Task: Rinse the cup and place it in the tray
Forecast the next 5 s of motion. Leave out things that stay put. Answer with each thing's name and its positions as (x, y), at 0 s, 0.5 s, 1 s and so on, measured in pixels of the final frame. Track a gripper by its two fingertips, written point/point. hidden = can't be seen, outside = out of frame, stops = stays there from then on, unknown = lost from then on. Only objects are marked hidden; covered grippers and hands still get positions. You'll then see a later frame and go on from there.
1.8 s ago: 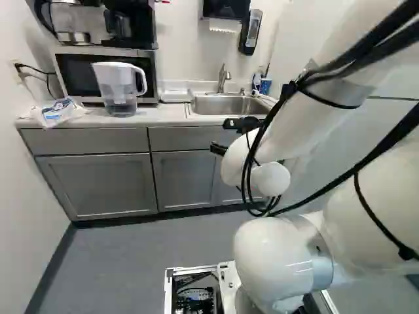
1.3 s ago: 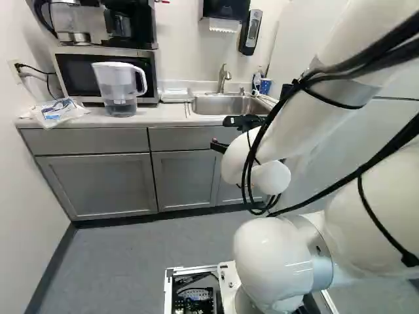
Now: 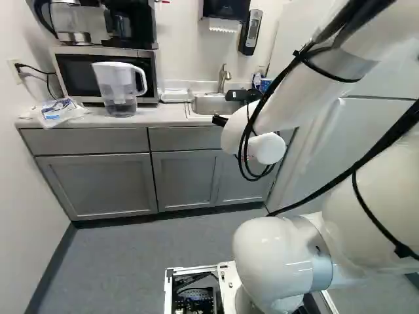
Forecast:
black two-finger gripper: (215, 116)/(255, 117) (215, 109)/(255, 110) (215, 101)/(255, 102) (215, 96)/(255, 97) (215, 90)/(255, 90) (215, 83)/(255, 84) (215, 77)/(256, 78) (215, 71)/(256, 72) (216, 65)/(257, 66) (216, 59)/(257, 60) (216, 54)/(258, 55)

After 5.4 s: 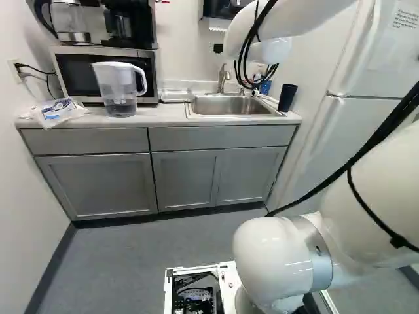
dark plastic cup: (287, 97) (287, 97) (287, 97) (287, 97) (287, 98) (290, 99) (293, 101) (296, 103) (297, 106) stops
metal faucet handle: (223, 69) (223, 69) (223, 69) (223, 69) (223, 69) (223, 69) (223, 69) (223, 69) (220, 70) (215, 71) (214, 71)

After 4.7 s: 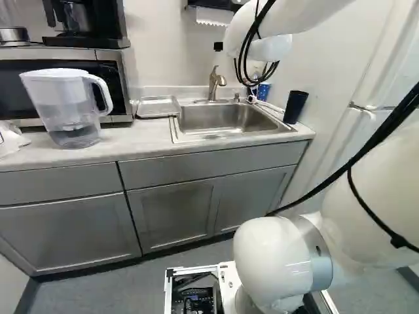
black two-finger gripper: (217, 48)/(258, 49) (217, 48)/(258, 49) (217, 48)/(258, 49) (217, 48)/(258, 49) (218, 51)/(257, 52) (218, 55)/(256, 57) (218, 61)/(254, 62) (218, 66)/(253, 67) (217, 69)/(251, 70) (216, 70)/(248, 72) (215, 68)/(247, 69)

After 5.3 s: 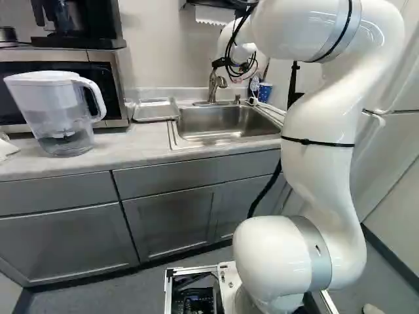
black two-finger gripper: (214, 67)/(245, 68) (214, 65)/(245, 66) (214, 65)/(245, 66) (213, 66)/(245, 67) (211, 67)/(245, 68) (211, 76)/(244, 77) (210, 88)/(242, 88) (210, 99)/(241, 99) (212, 96)/(244, 99) (213, 92)/(248, 98) (215, 89)/(251, 97)

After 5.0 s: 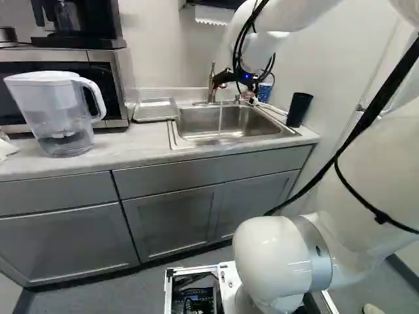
black two-finger gripper: (215, 89)/(251, 97) (220, 82)/(257, 93) (225, 76)/(260, 89) (228, 72)/(264, 86) (234, 72)/(269, 85) (240, 71)/(274, 84) (246, 72)/(280, 85) (254, 78)/(287, 91) (261, 85)/(293, 98) (268, 92)/(298, 104) (275, 96)/(302, 108)

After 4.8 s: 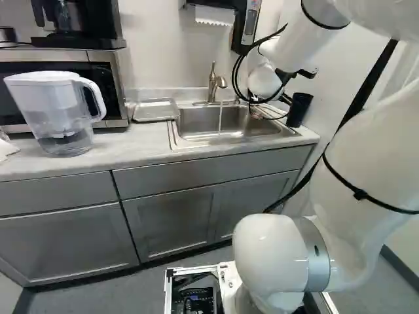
dark plastic cup: (299, 110) (299, 110) (299, 110) (299, 110) (299, 110) (299, 110) (299, 110) (299, 110) (298, 110) (298, 107) (299, 101)
black two-finger gripper: (272, 95)/(301, 107) (278, 99)/(305, 110) (283, 101)/(309, 111) (285, 102)/(311, 113) (285, 107)/(310, 118) (284, 107)/(310, 117) (286, 105)/(311, 115) (287, 103)/(313, 113) (290, 103)/(310, 111) (292, 101)/(309, 108) (292, 96)/(308, 103)

